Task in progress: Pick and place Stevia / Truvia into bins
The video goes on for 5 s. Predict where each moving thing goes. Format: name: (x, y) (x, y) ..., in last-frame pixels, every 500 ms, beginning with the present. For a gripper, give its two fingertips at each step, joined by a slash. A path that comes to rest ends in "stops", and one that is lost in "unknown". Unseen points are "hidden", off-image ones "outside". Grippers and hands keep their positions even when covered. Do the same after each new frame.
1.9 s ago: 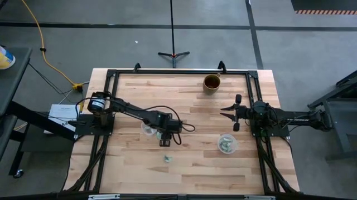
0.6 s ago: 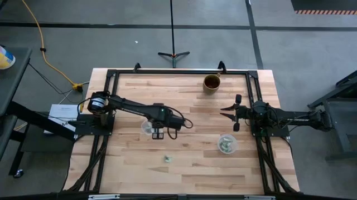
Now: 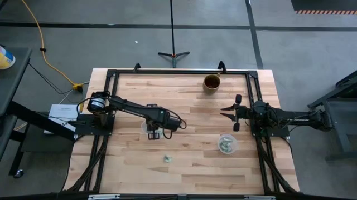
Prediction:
robot's left gripper: (151, 120)/(151, 124) (164, 113)/(166, 120) (162, 116)/(165, 121) (164, 114)/(167, 119) (164, 116)/(168, 121) (163, 117)/(166, 122) (164, 120)/(165, 121) (161, 124)/(161, 125) (151, 126)/(151, 127) (164, 122)/(164, 128) (164, 135)/(163, 140)

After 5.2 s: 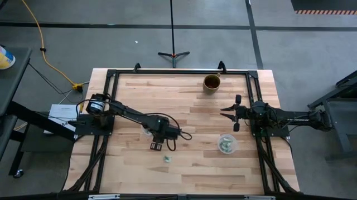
robot's left gripper: (162, 133)/(161, 138) (162, 132)/(162, 137) (164, 134)/(163, 139) (163, 134)/(162, 139) (167, 131)/(167, 136) (165, 130)/(165, 135) (164, 132)/(164, 137) (165, 135)/(165, 135) (165, 128)/(165, 128) (149, 124)/(149, 124) (147, 123)/(147, 127)

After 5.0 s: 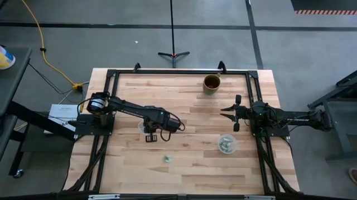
robot's left gripper: (147, 123)/(147, 127) (163, 133)/(163, 139) (170, 155)/(168, 162) (168, 157)/(166, 163) (165, 149)/(164, 155) (172, 158)/(171, 165) (171, 163)/(170, 169) (170, 164)/(169, 170) (167, 158)/(167, 164) (169, 160)/(168, 166) (170, 163)/(169, 168)

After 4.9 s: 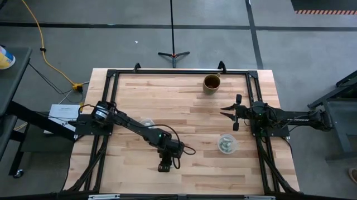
robot's left gripper: (170, 162)/(169, 168) (169, 163)/(169, 164) (157, 142)/(157, 142) (151, 126)/(151, 126) (148, 119)/(149, 124) (167, 113)/(167, 119) (140, 116)/(140, 118) (138, 115)/(138, 117) (138, 115)/(138, 116) (139, 118)/(139, 120) (140, 116)/(139, 121)
robot's right gripper: (220, 112)/(220, 109) (220, 112)/(220, 109) (220, 112)/(220, 109) (220, 112)/(220, 109) (220, 112)/(220, 109) (220, 113)/(220, 110) (220, 113)/(220, 110) (220, 115)/(220, 112) (222, 120)/(221, 117) (222, 116)/(222, 112) (222, 116)/(222, 113)

